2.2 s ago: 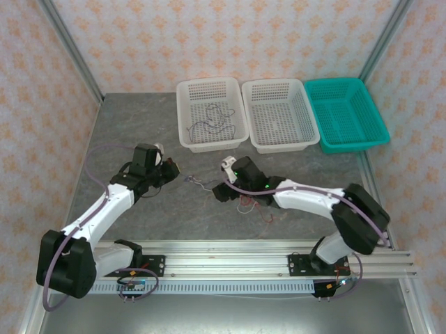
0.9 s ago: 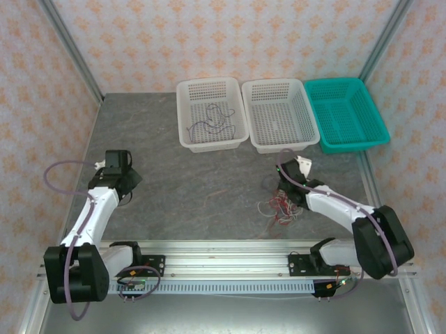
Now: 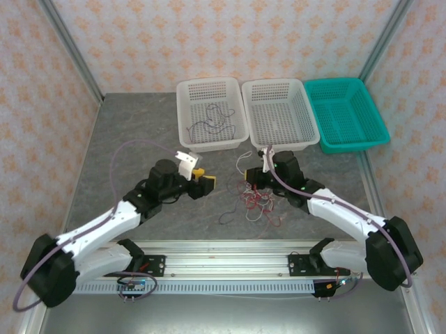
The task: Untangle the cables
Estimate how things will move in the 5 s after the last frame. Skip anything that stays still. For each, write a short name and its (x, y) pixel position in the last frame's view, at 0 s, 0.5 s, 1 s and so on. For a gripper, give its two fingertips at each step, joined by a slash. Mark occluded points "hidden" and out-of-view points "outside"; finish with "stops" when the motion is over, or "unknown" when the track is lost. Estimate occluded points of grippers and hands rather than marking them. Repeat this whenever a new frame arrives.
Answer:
dark purple cable: (234, 200) (233, 200) (226, 185) (207, 186) (203, 187) (197, 178) (190, 174) (185, 188) (196, 190) (198, 185) (193, 174)
red cable: (259, 203) (259, 202) (249, 193) (238, 188) (234, 189) (256, 189) (276, 189) (286, 189) (276, 181) (275, 179) (280, 180)
red cable: (254, 195) (254, 195) (243, 187) (229, 185) (225, 186) (251, 185) (274, 184) (285, 185) (273, 174) (272, 171) (279, 174)
white cable: (254, 192) (254, 191) (246, 194) (238, 193) (238, 196) (259, 197) (278, 196) (284, 191) (273, 182) (272, 179) (278, 180)
robot's left gripper: (204, 171)/(215, 178) (238, 175)/(238, 175) (213, 155)/(213, 155) (198, 162)/(198, 162) (198, 164)/(198, 164) (166, 157)/(166, 157) (133, 166)/(133, 166) (132, 180)/(132, 179) (147, 182)/(160, 177) (230, 182)/(240, 193) (259, 181)/(263, 185)
robot's right gripper: (246, 172)/(246, 172) (245, 170)/(245, 170) (275, 180)/(275, 180) (270, 175)/(283, 177) (212, 184)/(225, 177) (228, 179)/(237, 177) (278, 178)/(289, 183) (297, 181)/(297, 181) (283, 171)/(284, 171) (272, 158)/(272, 158) (272, 158)/(273, 158)

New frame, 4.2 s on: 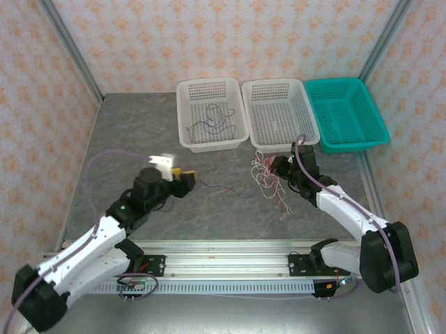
dark purple cable: (201, 191) (196, 180) (190, 170) (185, 159) (182, 161) (178, 163) (179, 164) (184, 165) (199, 139) (214, 104) (199, 79)
red cable: (272, 178) (277, 180) (282, 181) (288, 182) (286, 184) stops
red cable: (268, 169) (275, 172) (282, 175) (289, 177) (287, 178) stops
white cable: (268, 178) (274, 179) (280, 180) (286, 182) (286, 186) (286, 190) stops
robot's left gripper: (179, 170)/(193, 173) (243, 183)/(253, 194) (255, 178)/(255, 178) (205, 153)/(206, 153) (193, 106)/(193, 106) (210, 89)/(210, 89) (201, 89)/(201, 89) (158, 129)/(158, 129) (158, 161)/(181, 155) (146, 159)/(170, 155) (143, 164)/(167, 160)
robot's right gripper: (274, 162)/(275, 162) (272, 158)/(272, 158) (280, 157)/(280, 157) (301, 168)/(302, 169) (289, 153)/(303, 164) (199, 175)/(214, 168) (171, 188)/(179, 184) (196, 161)/(196, 161) (201, 110)/(201, 110) (224, 47)/(224, 47) (216, 38)/(216, 38)

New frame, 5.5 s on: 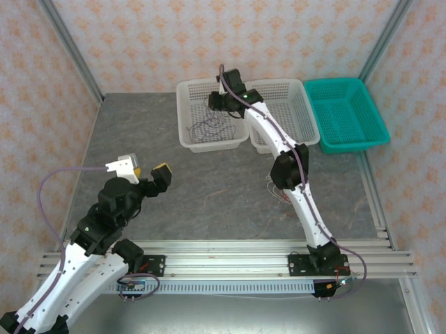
red cable: (284, 186) (284, 186) (284, 186) (284, 186) (284, 186) (284, 186) (276, 187) (269, 188) (266, 189) (262, 188) (256, 187)
red cable: (285, 180) (285, 180) (285, 180) (285, 180) (285, 180) (285, 180) (280, 182) (275, 184) (273, 185) (271, 185) (269, 185)
white cable: (286, 192) (286, 192) (286, 192) (286, 192) (286, 192) (286, 192) (282, 193) (277, 194) (275, 195) stops
robot's left gripper: (140, 168)/(165, 164) (144, 170)/(170, 166) (150, 170)/(175, 166) (173, 167)/(194, 166) (215, 176)/(234, 177) (234, 176)/(254, 179) (222, 176)/(243, 179) (215, 174)/(237, 176) (227, 181)/(237, 179) (230, 184)/(238, 179) (221, 177)/(228, 173)
robot's right gripper: (211, 102)/(215, 102) (219, 101)/(240, 99) (219, 121)/(238, 119) (252, 144)/(275, 135) (285, 176)/(312, 181) (285, 186)/(306, 198) (255, 190)/(265, 200) (250, 161)/(263, 173) (269, 176)/(284, 187) (247, 184)/(261, 191) (251, 186)/(251, 186)

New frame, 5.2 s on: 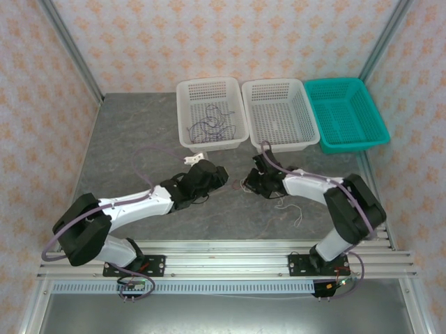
red cable: (252, 186) (252, 170) (251, 164) (252, 164) (256, 178) (252, 185) (242, 180) (206, 166) (167, 167) (160, 187) (160, 184)
red cable: (268, 184) (265, 166) (264, 160) (267, 163) (276, 185) (272, 195) (272, 196) (278, 196) (288, 196) stops
white cable: (271, 195) (263, 180) (259, 173) (260, 174) (272, 191) (277, 203) (278, 203) (280, 202) (284, 200) stops
robot's left gripper: (217, 176)/(224, 172) (217, 179)/(227, 170) (225, 172)/(230, 160) (233, 163)/(233, 159) (216, 151)/(216, 150) (211, 162)/(212, 162) (203, 157)/(203, 157) (149, 142)/(149, 142) (124, 144)/(124, 143) (152, 154)/(152, 153) (155, 153)/(155, 153)
robot's right gripper: (248, 185)/(249, 185) (244, 173)/(244, 173) (244, 166)/(244, 166) (243, 163)/(243, 163) (266, 196)/(269, 199) (252, 177)/(265, 177) (250, 181)/(259, 178) (265, 179)/(274, 180) (265, 177)/(278, 180) (235, 166)/(249, 164) (180, 182)/(193, 176)

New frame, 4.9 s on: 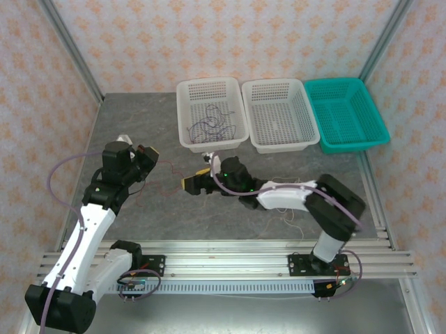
red cable: (160, 184) (160, 184) (188, 165) (232, 122) (276, 95) (278, 117) stops
red cable: (290, 197) hidden (290, 197) (290, 197) (290, 197) (290, 197) (290, 197) (290, 197) (289, 197) (289, 197) (244, 195)
white cable: (284, 198) (284, 198) (284, 198) (284, 198) (284, 198) (284, 198) (284, 198) (284, 198) (284, 198) (284, 198) (249, 199)
robot's left gripper: (155, 152)/(155, 152) (154, 153)/(154, 153) (155, 171)/(159, 165) (183, 158)/(193, 155) (227, 169)/(240, 178) (227, 166)/(241, 175) (236, 169)/(251, 176) (235, 167)/(250, 173) (226, 164)/(241, 169) (225, 166)/(240, 171) (214, 165)/(231, 169)
robot's right gripper: (183, 181)/(197, 174) (178, 183)/(178, 183) (198, 157)/(198, 157) (255, 100)/(255, 100) (298, 87)/(298, 87) (294, 106)/(305, 117) (301, 171)/(312, 183) (277, 191)/(277, 191) (259, 175)/(272, 177) (290, 186)/(304, 196) (245, 183)/(246, 183)

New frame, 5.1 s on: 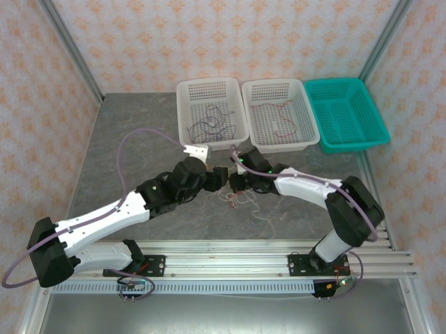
red cable: (236, 195) (210, 191) (210, 191) (210, 191) (210, 193) (231, 182) (224, 156) (220, 156) (214, 158) (210, 157) (206, 156)
white cable: (242, 199) (212, 198) (212, 198) (212, 198) (212, 198) (227, 196) (227, 180) (245, 191) (249, 190) (251, 189) (253, 188)
robot's left gripper: (208, 166)/(225, 168) (177, 162)/(195, 160) (210, 166)/(224, 171) (214, 176)/(224, 183) (217, 180)/(217, 181) (230, 169)/(230, 169) (214, 153)/(214, 153) (187, 138)/(187, 138) (183, 143)/(183, 143) (197, 147)/(197, 147) (199, 144)/(199, 144)
robot's right gripper: (232, 182)/(232, 182) (214, 172)/(225, 169) (253, 173)/(268, 174) (255, 173)/(270, 175) (252, 173)/(267, 175) (222, 179)/(238, 167) (220, 162)/(225, 159) (242, 170)/(243, 170) (241, 171)/(253, 169) (228, 167)/(243, 154) (224, 163)/(233, 157)

